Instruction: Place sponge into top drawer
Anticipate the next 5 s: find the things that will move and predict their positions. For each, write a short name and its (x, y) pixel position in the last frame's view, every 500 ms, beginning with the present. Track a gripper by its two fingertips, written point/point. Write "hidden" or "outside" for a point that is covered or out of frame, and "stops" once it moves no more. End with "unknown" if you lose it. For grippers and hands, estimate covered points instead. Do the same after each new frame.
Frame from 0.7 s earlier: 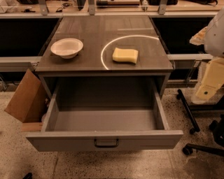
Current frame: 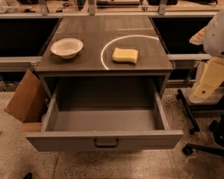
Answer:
robot gripper with yellow fingers: (195, 100)/(194, 90) (174, 87)/(175, 78) (154, 73)/(156, 67) (152, 73)/(153, 67) (148, 71)/(150, 64) (141, 68)/(144, 61) (132, 66)/(134, 58) (124, 67)/(127, 57) (121, 67)/(123, 56) (121, 65)/(123, 56) (123, 62)/(125, 56)

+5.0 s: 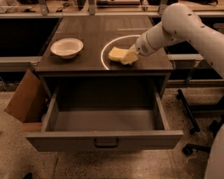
yellow sponge: (121, 56) (128, 54) (130, 54) (129, 59) (129, 74) (128, 83) (125, 93) (120, 101) (116, 105) (114, 104) (114, 106)
robot gripper with yellow fingers: (123, 62)/(125, 56) (130, 60)/(132, 53) (132, 61)/(134, 53) (131, 66)/(133, 58) (132, 82)/(133, 72) (132, 91)/(132, 81) (128, 100)/(129, 91) (124, 107)/(124, 99) (119, 111)/(120, 103) (116, 110)/(117, 102) (114, 109)/(116, 102)

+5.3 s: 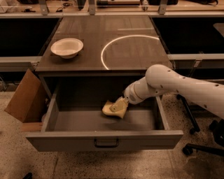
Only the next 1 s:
robot gripper with yellow fingers: (112, 109)/(115, 102) (113, 114)/(116, 103) (123, 114)/(125, 104)

